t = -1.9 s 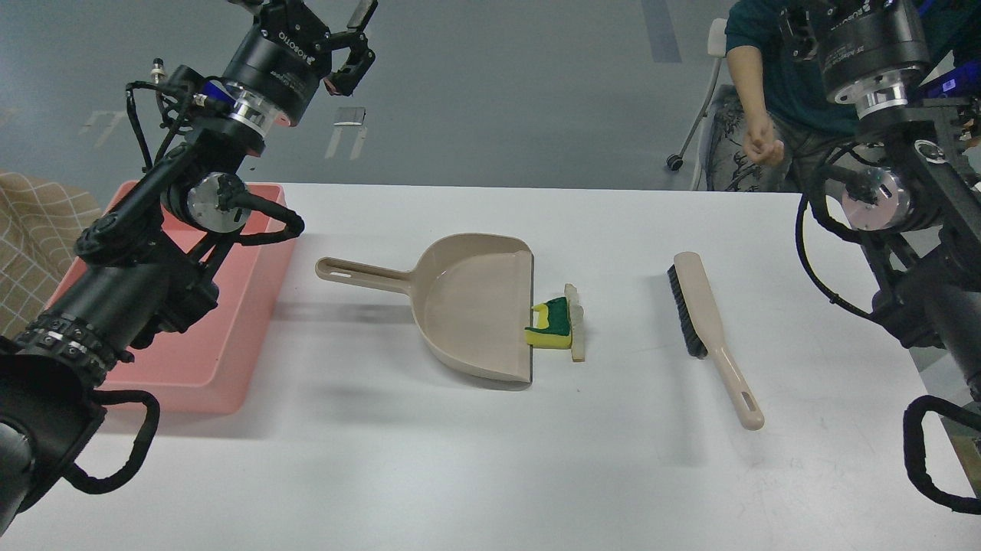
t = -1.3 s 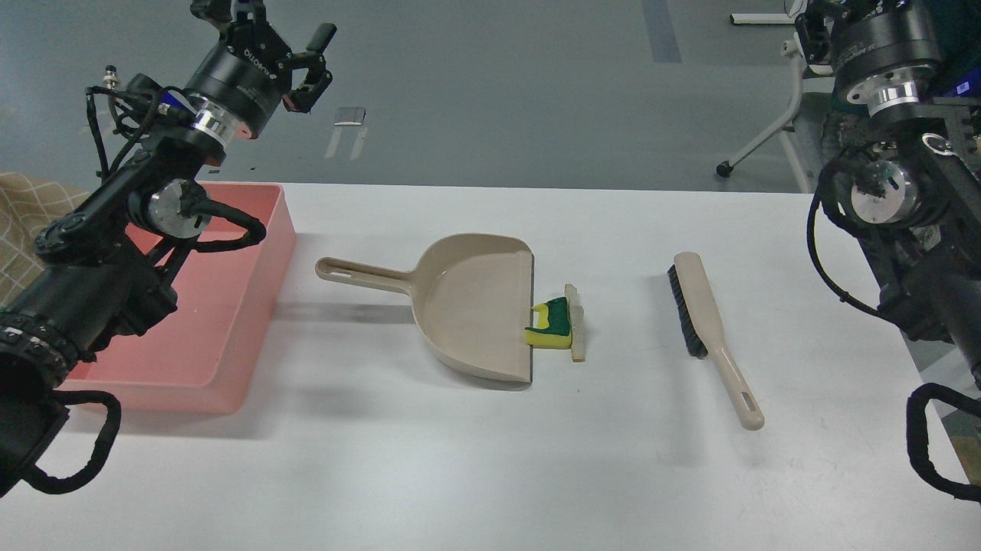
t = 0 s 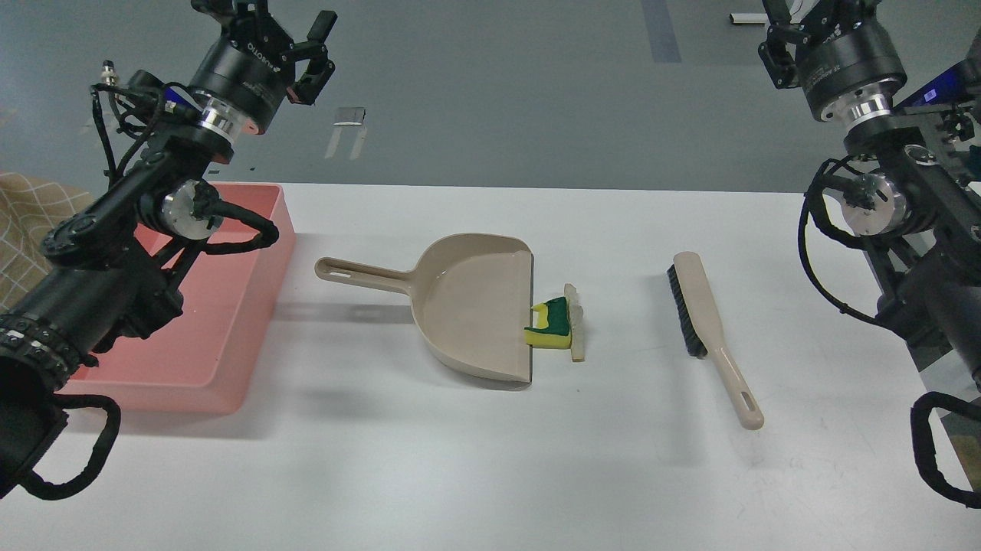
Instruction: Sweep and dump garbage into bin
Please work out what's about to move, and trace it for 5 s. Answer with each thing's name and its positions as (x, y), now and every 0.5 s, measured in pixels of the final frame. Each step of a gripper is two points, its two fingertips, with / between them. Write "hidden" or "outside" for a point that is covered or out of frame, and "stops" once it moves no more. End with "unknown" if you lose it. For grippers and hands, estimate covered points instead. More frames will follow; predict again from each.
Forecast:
robot's left gripper: outside/(320, 9) outside/(330, 16) outside/(331, 14) outside/(332, 9) outside/(331, 9) outside/(339, 22) (310, 139)/(302, 169) (346, 255)/(332, 282) (335, 269)/(320, 301) (358, 248)/(344, 283) (355, 249)/(350, 264)

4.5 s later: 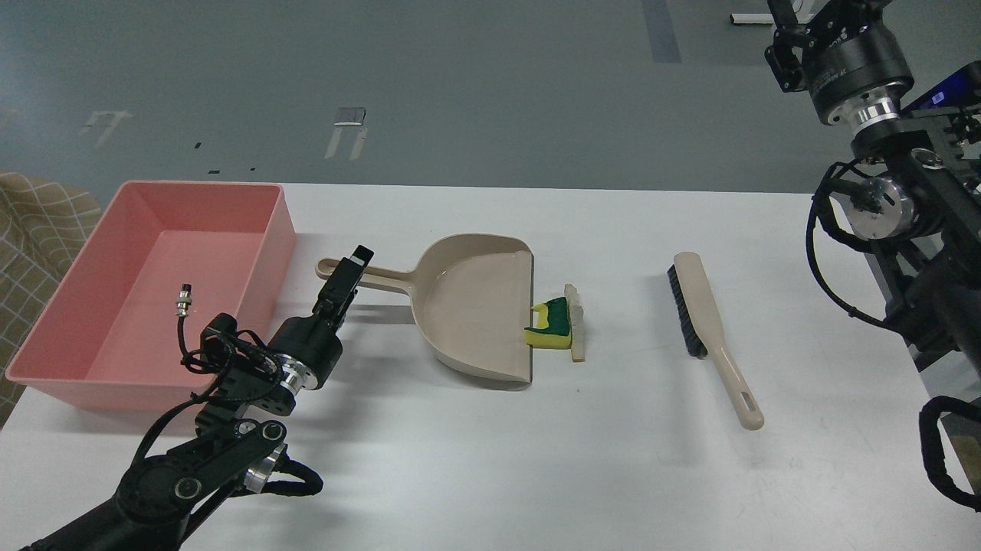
robot's left gripper: (358, 247)/(344, 283) (355, 250)/(350, 264) (352, 257)/(352, 257) (355, 250)/(355, 250) (359, 245)/(359, 245) stops
robot's right gripper: outside outside outside/(785, 1) (784, 145)/(802, 189) (784, 332)/(833, 339) (743, 368)/(785, 370) (719, 377)/(751, 379) (710, 378)/(741, 381) (710, 378)/(736, 381) (703, 382)/(720, 384) (713, 381)/(713, 381)

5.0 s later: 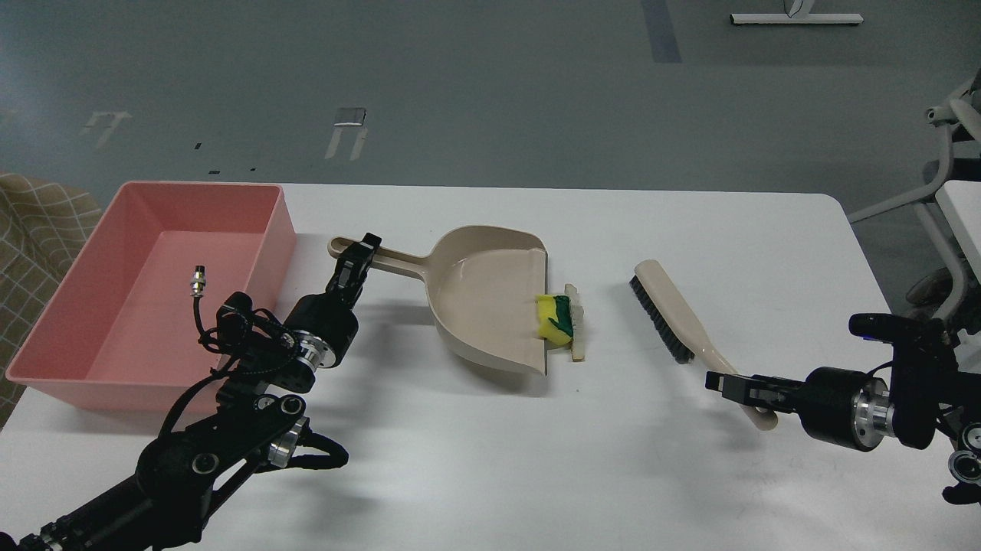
beige dustpan: (471, 294) (471, 312) (468, 315) (472, 317) (466, 300) (334, 232) (191, 160) (126, 194) (66, 214) (103, 163) (253, 115)
beige hand brush: (693, 335) (679, 331) (589, 329) (526, 311) (611, 242) (661, 258) (707, 281) (703, 280) (697, 279) (703, 280) (718, 284)
yellow and green sponge: (555, 320) (549, 323) (535, 335) (484, 349) (480, 331) (350, 261) (208, 187) (153, 236) (145, 300) (201, 347) (201, 347)
triangular bread slice: (575, 323) (575, 323) (560, 327) (498, 330) (489, 312) (356, 240) (211, 164) (148, 200) (131, 242) (204, 266) (226, 267)
robot's left gripper: (365, 240)/(365, 240) (366, 257)/(366, 257) (365, 259)/(365, 259) (370, 260)/(370, 260) (357, 263)/(357, 263) (281, 198)/(281, 198) (23, 158)/(23, 158) outside outside outside outside
robot's right gripper: (713, 381)/(713, 381) (699, 376)/(699, 376) (618, 376)/(618, 376) (544, 356)/(544, 356) (629, 288)/(629, 288) (732, 324)/(732, 324) (722, 327)/(722, 327) (713, 324)/(713, 324) (711, 324)/(711, 324) (713, 324)/(713, 324) (729, 325)/(729, 325)

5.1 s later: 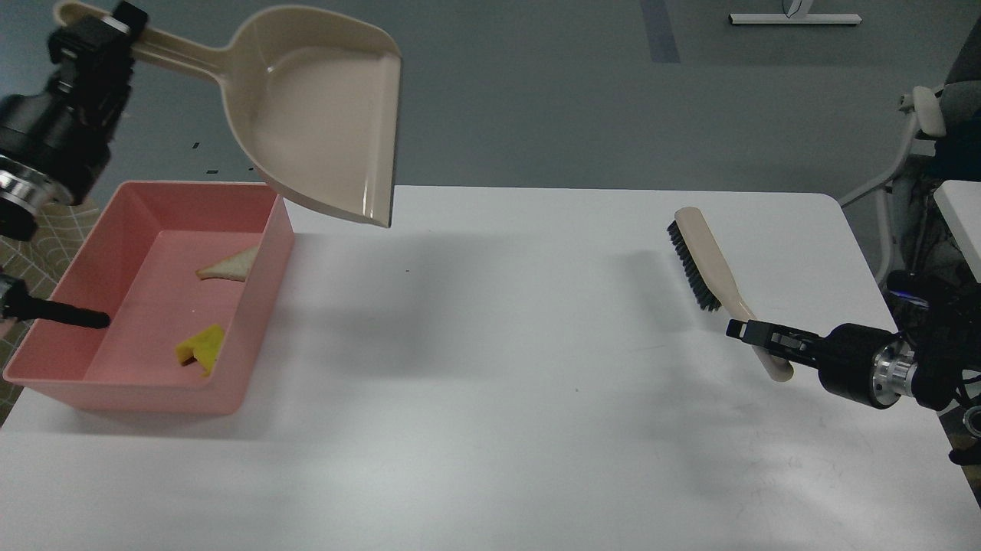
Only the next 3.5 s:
beige dustpan: (288, 104) (397, 199) (451, 276) (472, 312) stops
beige hand brush: (722, 285) (717, 292) (704, 300) (698, 306) (694, 313) (687, 321) stops
robot's left gripper: (112, 5)/(112, 5) (356, 180)/(356, 180) (371, 243)/(371, 243) (371, 245)/(356, 282) (373, 283)/(356, 320) (358, 297)/(341, 331) (337, 304)/(324, 339) (241, 87)/(273, 146)
robot's right gripper: (734, 331)/(734, 331) (735, 335)/(735, 335) (725, 344)/(725, 344) (712, 351)/(712, 351) (712, 361)/(713, 361) (698, 352)/(732, 366) (751, 328)/(793, 347) (815, 116)/(843, 150)

